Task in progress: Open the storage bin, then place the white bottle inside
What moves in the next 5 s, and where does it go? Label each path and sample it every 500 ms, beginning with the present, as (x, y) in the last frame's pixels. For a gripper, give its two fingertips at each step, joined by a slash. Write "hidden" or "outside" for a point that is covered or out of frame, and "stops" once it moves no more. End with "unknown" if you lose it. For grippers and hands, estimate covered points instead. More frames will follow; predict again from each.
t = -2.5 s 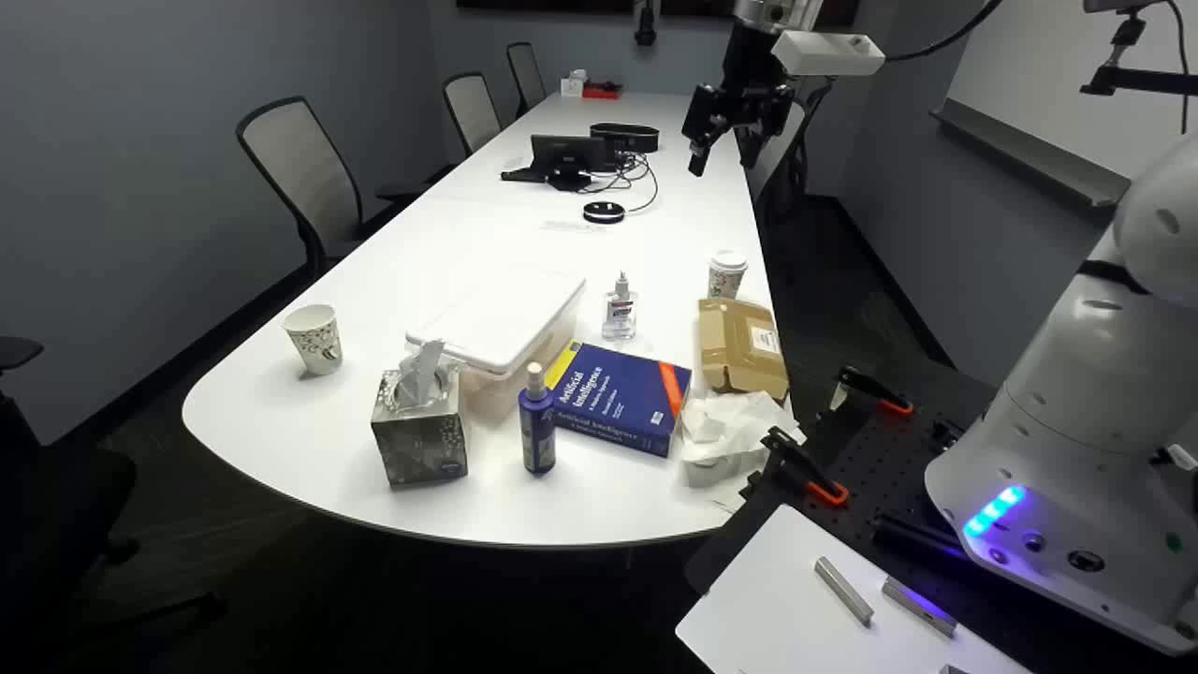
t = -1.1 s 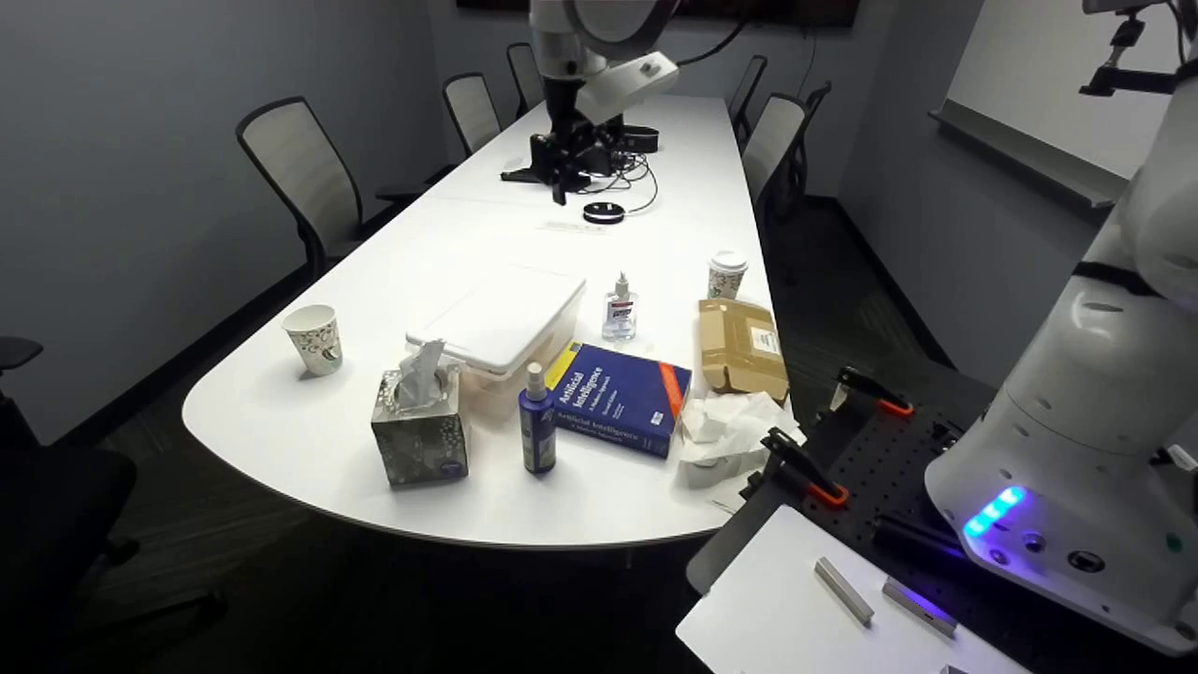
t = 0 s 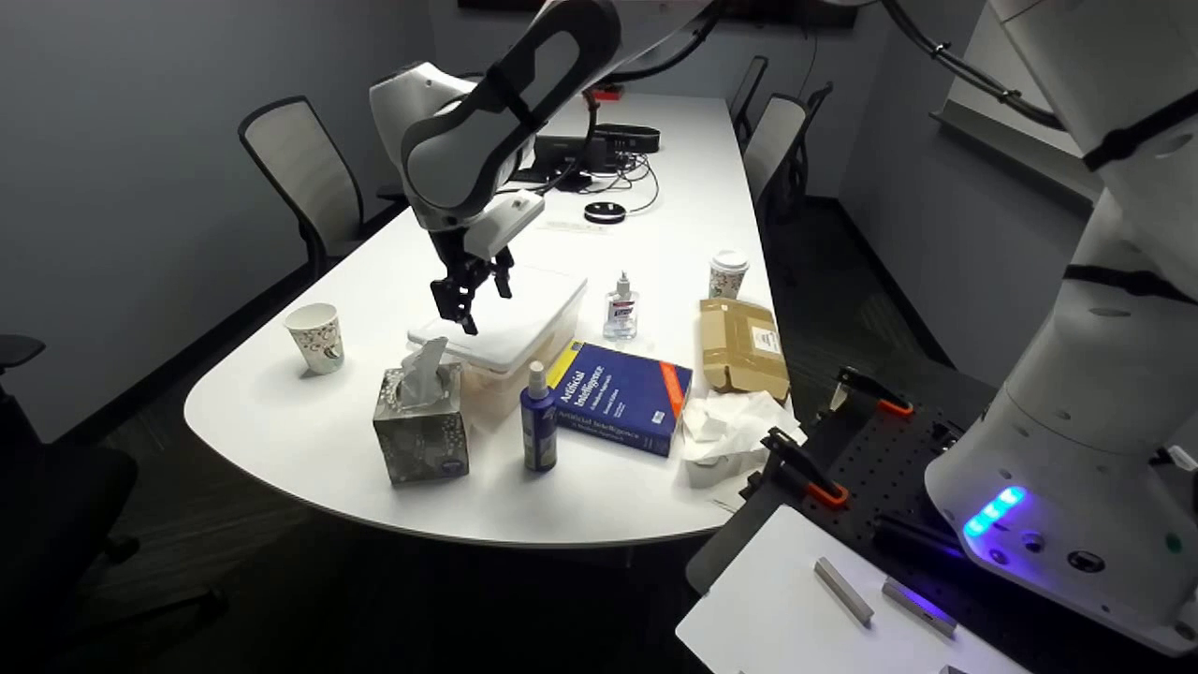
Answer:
white storage bin lid: (500, 311) (500, 311) (502, 311) (507, 308) (515, 297) (523, 282) (531, 268) (555, 263) (574, 264) stops
gripper: (504, 298)/(473, 331) (505, 316)/(476, 350) (502, 325)/(473, 359) (503, 324)/(475, 359) (513, 314)/(488, 349) (527, 297)/(503, 332) (549, 278)/(524, 311) (564, 274)/(538, 306) (555, 265)/(522, 292) (580, 226)/(538, 244) (629, 258)/(584, 265)

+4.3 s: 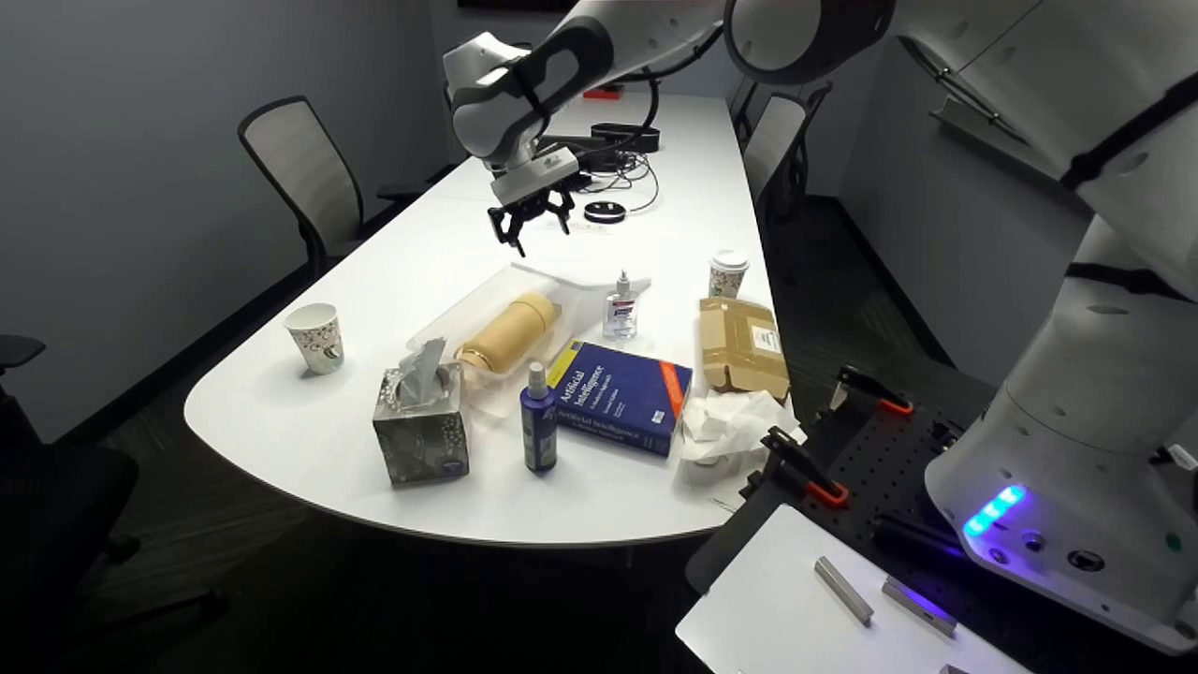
clear hand sanitizer pump bottle: (620, 311) (620, 311) (620, 311) (620, 311) (620, 311) (620, 311) (620, 310) (608, 304) (601, 283) (605, 256) (582, 241)
gripper: (564, 234)/(524, 255) (618, 244)/(574, 256) (641, 277)/(597, 277) (651, 286)/(607, 283) (651, 279)/(608, 275) (647, 272)/(606, 268) (636, 280)/(618, 278) (632, 279)/(629, 279) (626, 259)/(623, 259) (633, 221)/(630, 222) (603, 196)/(600, 198)

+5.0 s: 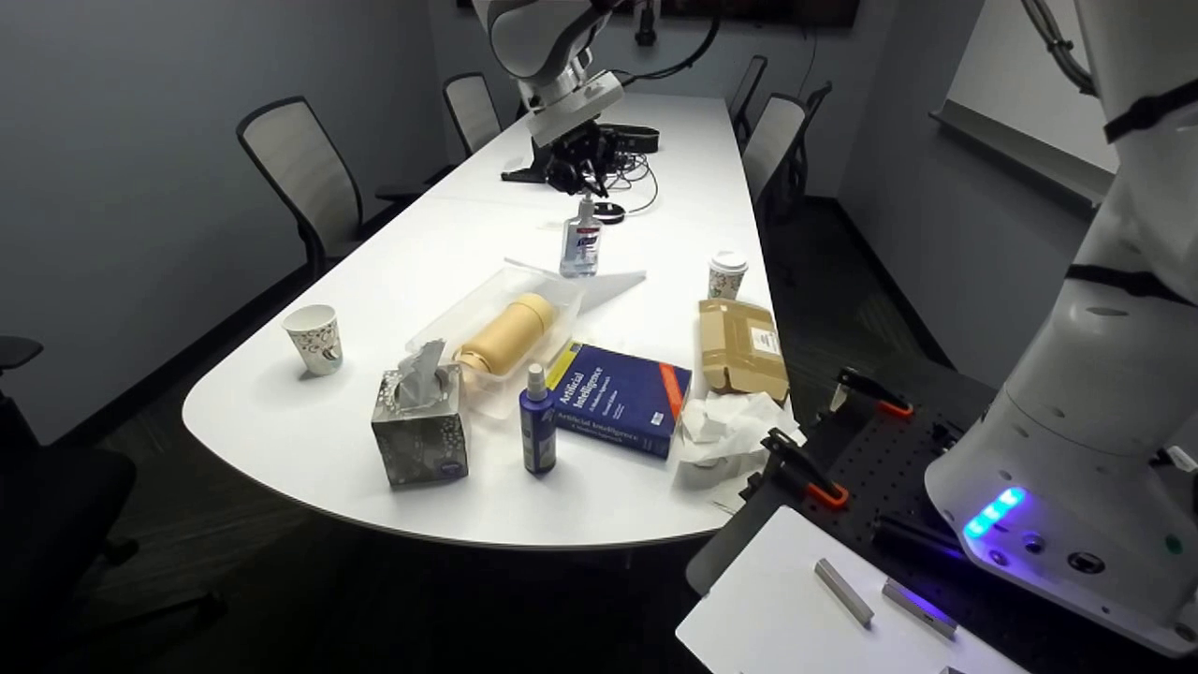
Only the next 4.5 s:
clear hand sanitizer pump bottle: (582, 241) (542, 270) (524, 299) (507, 319) (509, 330) stops
gripper: (603, 196)/(600, 198) (560, 219)/(557, 222) (539, 246)/(537, 249) (524, 268)/(521, 271) (526, 279)/(523, 282) (528, 296)/(525, 299) (533, 301)/(523, 315) (524, 283)/(497, 317) (536, 253)/(501, 284) (557, 234)/(517, 256)

